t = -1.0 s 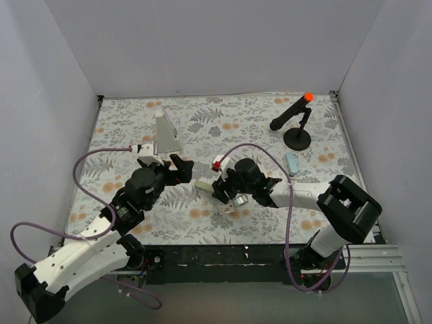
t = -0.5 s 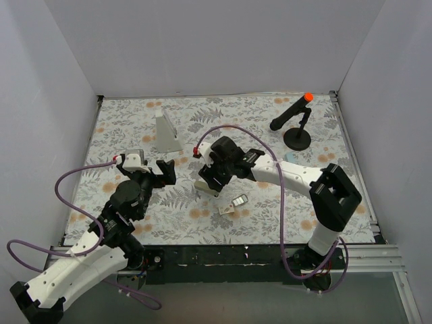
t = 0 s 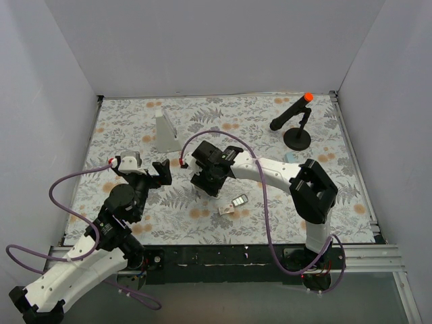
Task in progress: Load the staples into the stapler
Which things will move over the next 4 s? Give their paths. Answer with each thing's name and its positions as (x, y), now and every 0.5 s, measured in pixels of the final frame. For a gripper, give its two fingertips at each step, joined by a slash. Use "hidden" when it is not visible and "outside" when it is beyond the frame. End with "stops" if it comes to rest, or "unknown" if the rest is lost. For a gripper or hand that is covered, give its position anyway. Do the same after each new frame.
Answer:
beige stapler: (207, 188) (207, 188) (207, 188) hidden (258, 166) (269, 168) (273, 169) stops
robot's left gripper: (141, 159)/(168, 159) (141, 159)/(168, 159) (142, 159)/(169, 159) (142, 159)/(169, 160) (144, 160)/(171, 160) (144, 160)/(171, 161) (141, 162)/(167, 161) (123, 163)/(147, 159) (115, 164)/(137, 161)
robot's right gripper: (210, 194)/(215, 184) (213, 193)/(216, 188) (214, 195)/(216, 190) (214, 177)/(217, 173) (252, 172)/(257, 168) (275, 173)/(280, 172) (270, 166)/(283, 163) (305, 150)/(330, 150) (316, 162)/(341, 164)

